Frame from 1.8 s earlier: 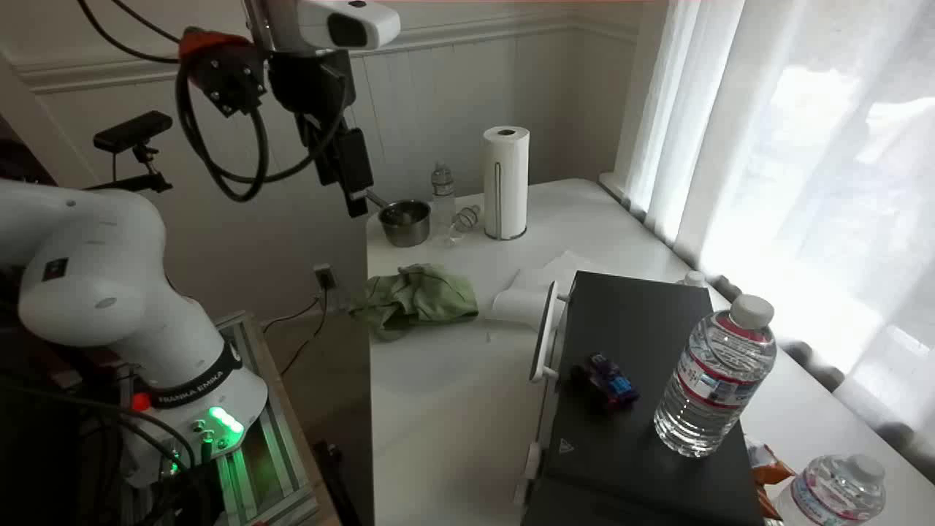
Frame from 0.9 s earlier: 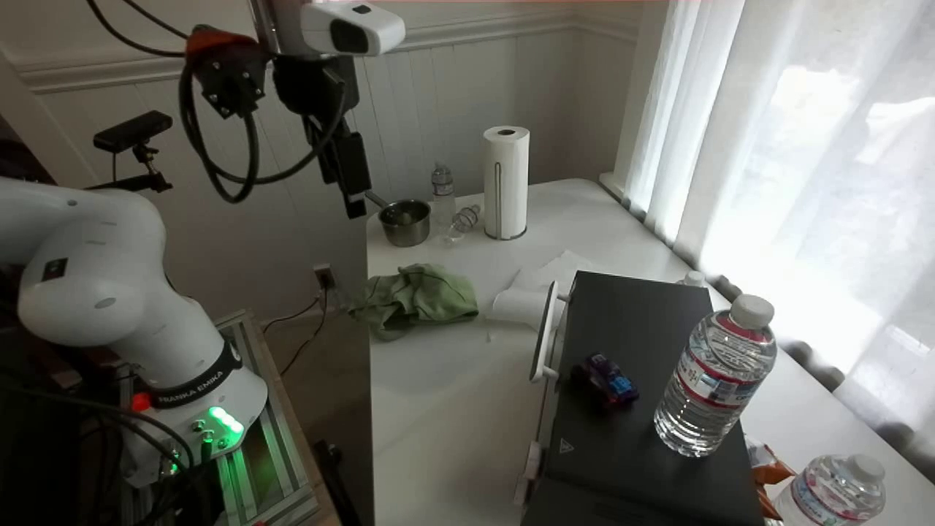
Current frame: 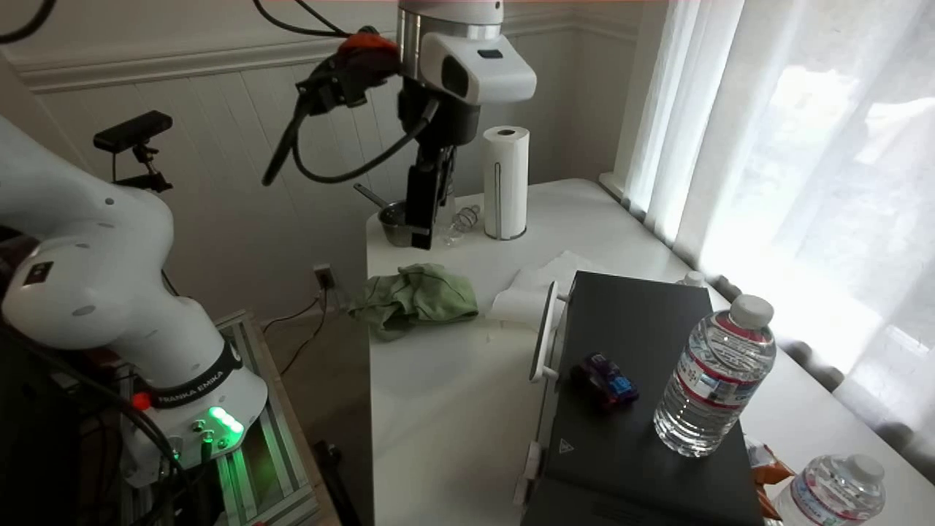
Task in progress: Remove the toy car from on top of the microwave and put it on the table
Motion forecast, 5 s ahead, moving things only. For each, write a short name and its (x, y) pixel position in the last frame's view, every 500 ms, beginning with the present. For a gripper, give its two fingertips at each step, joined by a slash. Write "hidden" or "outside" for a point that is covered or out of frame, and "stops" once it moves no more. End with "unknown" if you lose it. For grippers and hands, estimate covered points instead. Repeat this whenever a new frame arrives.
blue and red toy car: (603, 383) (603, 383) (603, 383) (603, 383) (603, 383) (603, 383) (603, 383) (603, 383) (611, 383) (612, 336) (568, 257)
gripper: (421, 247)/(437, 209) (442, 275)/(469, 236) (456, 274)/(489, 237) (490, 305)/(540, 272) (517, 336)/(576, 308) (549, 357)/(609, 330) (574, 369)/(617, 348) (583, 376)/(621, 358) (593, 376)/(612, 368) (617, 344)/(635, 332) (556, 241)/(567, 228)

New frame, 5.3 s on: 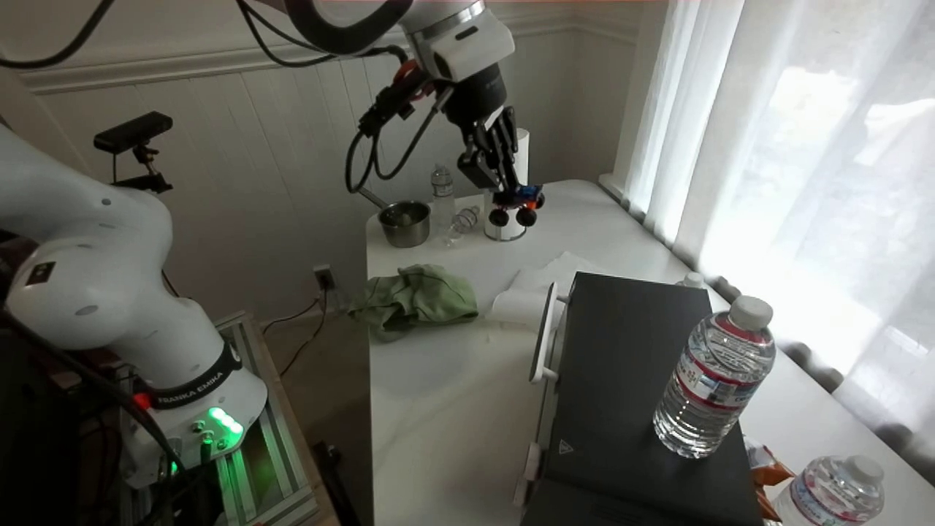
blue and red toy car: (516, 203) (506, 199) (499, 190) (498, 195) (509, 227) (513, 255) (517, 279) (503, 287) (495, 292) stops
gripper: (508, 202)/(514, 191) (497, 198)/(502, 187) (487, 190)/(489, 181) (494, 194)/(494, 186) (504, 229)/(504, 222) (509, 257)/(509, 250) (513, 278)/(512, 272) (518, 271)/(515, 257) (499, 250)/(494, 230) (456, 289)/(466, 259) (418, 322)/(447, 273)

